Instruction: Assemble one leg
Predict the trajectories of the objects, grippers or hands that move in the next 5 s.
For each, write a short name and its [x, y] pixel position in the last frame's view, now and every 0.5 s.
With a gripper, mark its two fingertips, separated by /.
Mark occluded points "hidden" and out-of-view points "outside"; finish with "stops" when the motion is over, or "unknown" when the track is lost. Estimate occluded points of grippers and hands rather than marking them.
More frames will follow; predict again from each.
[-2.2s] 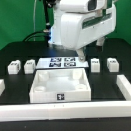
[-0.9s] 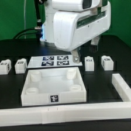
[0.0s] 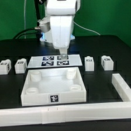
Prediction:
white square tabletop: [54, 86] [54, 86] [54, 86] [54, 87] [54, 87] [57, 88] [69, 90] [84, 93] [91, 93] [92, 93] [92, 93]
robot gripper: [64, 59]/[64, 48] [60, 60]/[61, 50] [53, 79]/[53, 67] [52, 77]/[52, 70] [52, 74]/[52, 72] [54, 75]/[54, 72] [65, 77]/[64, 74] [78, 80]/[77, 77] [84, 80]/[83, 77] [85, 83]/[83, 75] [83, 86]/[81, 73]

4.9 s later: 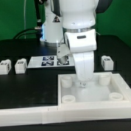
white table leg with tags: [107, 63] [107, 63] [107, 63] [107, 63] [107, 63] [107, 63] [107, 63] [107, 63] [107, 63] [108, 61] [108, 59]
robot gripper: [84, 86]/[81, 73] [83, 86]/[81, 73] [96, 63]/[106, 51] [93, 62]/[112, 52] [97, 59]/[124, 55] [98, 57]/[124, 55] [97, 59]/[121, 58] [97, 64]/[121, 62] [102, 66]/[115, 66] [103, 64]/[114, 64] [104, 62]/[115, 61]

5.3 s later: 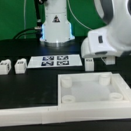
white table leg with tags: [108, 58] [111, 41] [114, 36] [117, 32] [117, 38] [117, 44] [117, 48] [119, 64] [119, 75] [118, 79] [118, 81]
robot gripper: [104, 60]/[115, 59] [106, 38]/[120, 37] [107, 30]/[123, 27] [107, 21]/[125, 17] [108, 27]/[126, 23] [108, 33]/[127, 29] [108, 37]/[126, 33] [110, 52]/[128, 49] [110, 64]/[128, 60] [109, 68]/[127, 64] [107, 71]/[128, 67]

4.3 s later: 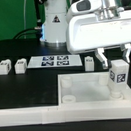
white table leg with tags: [118, 78] [118, 80] [118, 82] [118, 82] [118, 82] [118, 82] [118, 82] [119, 82] [119, 82] [117, 82] [116, 82]
robot gripper: [109, 67]/[127, 63] [108, 70]/[128, 66] [107, 72]/[128, 68] [108, 72]/[129, 68] [108, 72]/[130, 68] [109, 72]/[130, 68] [105, 74]/[130, 69] [107, 74]/[130, 70] [110, 74]/[130, 71] [108, 72]/[127, 73] [109, 70]/[123, 75]

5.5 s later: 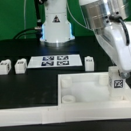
robot gripper: [113, 70]/[122, 77] [108, 72]/[127, 77] [102, 74]/[130, 76] [104, 78]/[129, 76] [106, 76]/[123, 79] [106, 74]/[122, 81] [101, 76]/[129, 81] [101, 76]/[129, 80] [103, 77]/[126, 80] [105, 77]/[123, 79] [104, 76]/[126, 79]

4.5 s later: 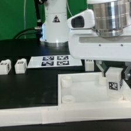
white table leg with tags: [115, 84] [116, 84] [117, 83] [117, 83] [117, 83] [116, 83] [117, 84] stops
robot gripper: [105, 77]/[123, 79] [104, 76]/[126, 79] [103, 75]/[129, 80] [103, 75]/[130, 80] [105, 75]/[126, 80] [107, 75]/[123, 80] [109, 75]/[122, 82] [107, 75]/[126, 81] [101, 79]/[130, 80] [104, 83]/[130, 81] [108, 81]/[125, 83]

